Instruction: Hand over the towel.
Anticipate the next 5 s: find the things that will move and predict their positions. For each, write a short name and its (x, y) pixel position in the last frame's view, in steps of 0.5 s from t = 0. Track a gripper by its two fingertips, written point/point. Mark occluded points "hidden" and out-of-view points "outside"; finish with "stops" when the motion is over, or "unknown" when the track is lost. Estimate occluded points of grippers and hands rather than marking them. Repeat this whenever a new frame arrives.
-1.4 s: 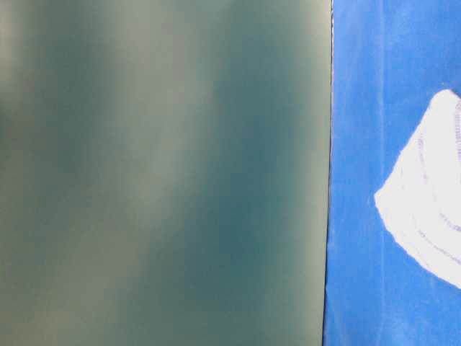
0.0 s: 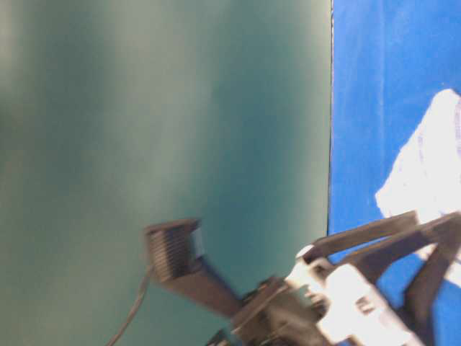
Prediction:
white towel with blue stripes: (437, 193) (347, 178) (257, 162) (180, 152) (149, 164) (118, 177) (99, 189) (96, 200) (96, 207) (85, 197) (95, 134)
left gripper: (460, 215)/(436, 214) (344, 203)/(329, 205) (227, 191)/(222, 196) (129, 182)/(132, 189) (104, 182)/(110, 192) (80, 183)/(88, 195) (64, 184)/(75, 197) (62, 187)/(74, 199) (61, 190)/(74, 202) (36, 220)/(69, 251) (29, 314)/(18, 344)
right gripper: outside outside outside outside outside outside (133, 149)/(140, 143) (140, 179)/(141, 171) (145, 197)/(142, 189) (136, 181)/(134, 174) (148, 108)/(145, 104)

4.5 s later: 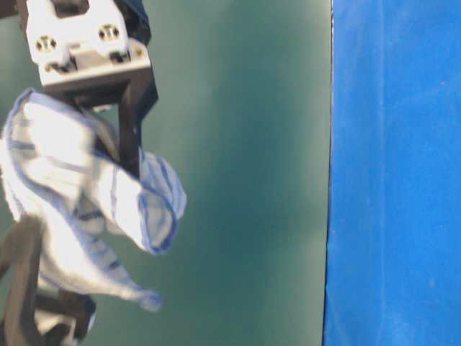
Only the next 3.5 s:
white towel with blue stripes: (85, 198) (92, 133) (223, 160) (353, 186) (410, 202) (419, 208) (429, 200) (431, 198)
left gripper: (36, 218)/(71, 249) (29, 313)/(18, 344) (34, 312)/(12, 340) (40, 310)/(5, 336) (42, 309)/(4, 334) (43, 309)/(5, 333) (46, 307)/(8, 331) (65, 322)/(52, 326)
right gripper: (135, 183)/(134, 176) (145, 108)/(143, 104) (266, 123)/(263, 121) (387, 137)/(383, 138) (427, 139)/(419, 140) (370, 131)/(361, 132) (164, 89)/(157, 88) (126, 64)/(119, 63)

